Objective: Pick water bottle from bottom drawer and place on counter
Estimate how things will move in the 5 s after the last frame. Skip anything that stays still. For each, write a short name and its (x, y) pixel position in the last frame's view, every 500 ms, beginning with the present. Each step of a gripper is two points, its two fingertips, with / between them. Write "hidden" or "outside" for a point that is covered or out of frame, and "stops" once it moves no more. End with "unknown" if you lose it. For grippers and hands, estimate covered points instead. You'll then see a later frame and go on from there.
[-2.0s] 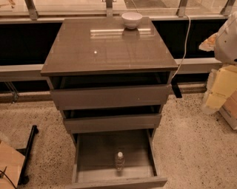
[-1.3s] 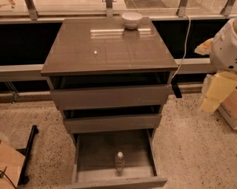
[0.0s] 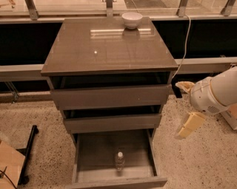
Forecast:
robot gripper with yellow fingers: (177, 138)/(176, 85) (172, 141)/(172, 88) (161, 154)/(164, 105) (152, 165)/(157, 121) (150, 170)/(154, 132) (147, 174)/(151, 140) (144, 176)/(150, 142) (139, 176)/(145, 145) (136, 175)/(141, 147) (132, 172)/(136, 147) (126, 170)/(130, 146)

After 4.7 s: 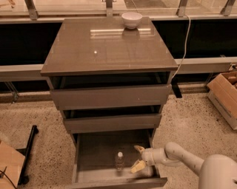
clear plastic water bottle: (120, 162) (120, 162) (119, 162) (119, 162) (119, 163) (122, 166) (125, 168) (126, 167) (126, 162) (127, 158) (130, 151)
robot gripper with yellow fingers: (131, 171)/(134, 147) (123, 169)/(128, 145) (119, 167)/(123, 147) (116, 165)/(120, 151) (113, 164)/(116, 155) (115, 165)/(118, 156) (117, 167)/(120, 157) (116, 165)/(119, 156) (114, 160)/(117, 151) (115, 156)/(118, 147) (118, 149)/(121, 140)

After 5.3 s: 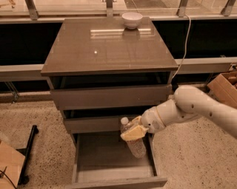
clear plastic water bottle: (133, 138) (137, 100) (136, 68) (127, 57) (129, 59) (130, 49) (134, 34) (138, 23) (143, 21) (147, 22) (150, 29)
robot gripper with yellow fingers: (121, 137)/(124, 128) (123, 98)/(126, 89) (120, 67)/(124, 58) (111, 56)/(116, 48) (113, 57)/(117, 49) (115, 45)/(119, 38) (120, 27)/(124, 22) (126, 16)/(130, 12) (132, 12)/(136, 9) (138, 12)/(141, 8) (142, 19)/(145, 15)

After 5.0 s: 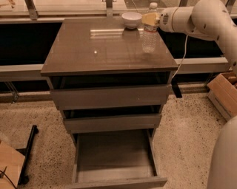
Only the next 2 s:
clear plastic water bottle: (150, 29) (152, 32) (152, 34) (151, 34) (150, 34)
robot gripper with yellow fingers: (142, 19)/(145, 15) (144, 23)/(147, 19) (142, 24)/(147, 19) (138, 25)/(145, 18) (134, 25)/(143, 17)

